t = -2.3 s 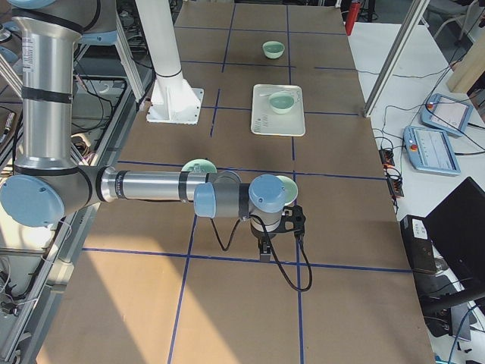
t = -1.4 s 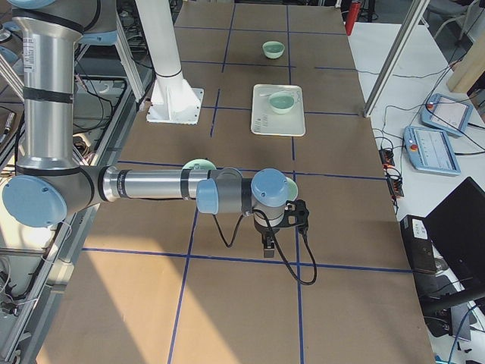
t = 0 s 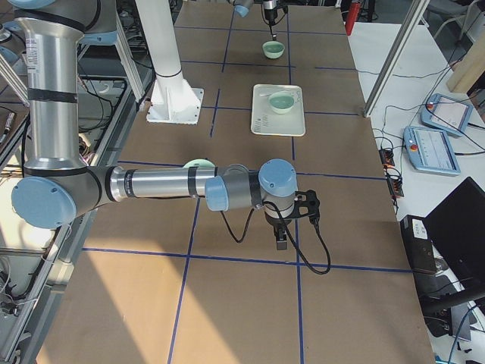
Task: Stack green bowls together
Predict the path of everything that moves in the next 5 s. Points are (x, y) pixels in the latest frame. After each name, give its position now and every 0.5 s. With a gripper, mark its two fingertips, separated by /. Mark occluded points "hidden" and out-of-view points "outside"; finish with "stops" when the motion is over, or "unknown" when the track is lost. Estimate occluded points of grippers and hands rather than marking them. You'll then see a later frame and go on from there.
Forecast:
green bowl: (274, 49) (273, 48) (273, 48) (275, 49) (282, 55) (290, 60) (295, 66) (295, 71) (294, 77) (291, 84) (288, 88)
robot's left gripper: (272, 35)/(274, 41) (270, 42)/(272, 48) (271, 46)/(272, 48) (274, 35)/(274, 35) (289, 29)/(290, 29) (285, 56)/(286, 56) (285, 66)/(285, 66) (285, 70)/(286, 71) (283, 74)/(284, 74) (281, 83)/(281, 83) (279, 86)/(279, 86)
robot's right gripper: (278, 217)/(281, 244) (279, 215)/(281, 242) (280, 213)/(281, 239) (283, 204)/(284, 230) (291, 188)/(291, 212) (289, 185)/(289, 207) (284, 195)/(284, 215) (279, 198)/(279, 217) (277, 203)/(277, 209) (281, 200)/(281, 201) (287, 193)/(287, 194)

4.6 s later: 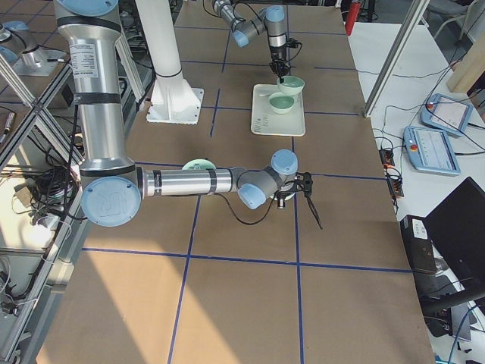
green bowl: (291, 86) (287, 89) (284, 92) (283, 95) (282, 98) (282, 100) (282, 100) (282, 100) (282, 100) (282, 100) hidden
green bowl: (282, 187) (286, 182) (290, 177) (293, 162) (296, 145) (295, 126) (291, 106) (287, 86) (284, 88) (283, 95) hidden
robot's left gripper: (280, 85)/(281, 85) (278, 86)/(279, 87) (274, 89)/(275, 89) (273, 87)/(277, 89) (272, 74)/(282, 79) (285, 47)/(292, 53) (291, 27)/(295, 35) (291, 17)/(292, 26) (291, 16)/(292, 25) (291, 12)/(291, 21) (290, 8)/(290, 17)
robot's right gripper: (282, 198)/(282, 200) (287, 193)/(287, 194) (290, 191)/(290, 192) (291, 187)/(291, 188) (295, 167)/(295, 168) (289, 121)/(289, 122) (286, 101)/(286, 102) (283, 98)/(283, 99) (280, 98)/(280, 99) (281, 97)/(280, 100) (285, 91)/(281, 105)

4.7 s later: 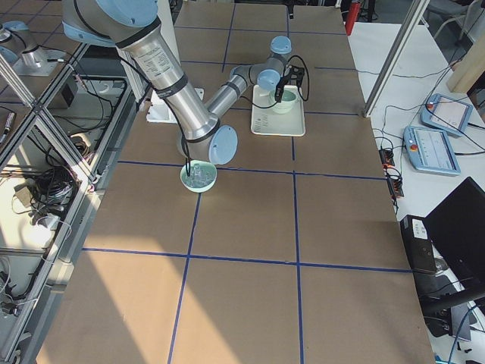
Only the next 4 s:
robot's left gripper: (291, 10)/(291, 19) (288, 7)/(287, 16) (283, 0)/(281, 8) outside outside stops
robot's right gripper: (281, 93)/(279, 102) (287, 97)/(284, 113) (283, 127)/(285, 144) (276, 178)/(282, 200) (268, 229)/(274, 256) (263, 244)/(266, 273) stops

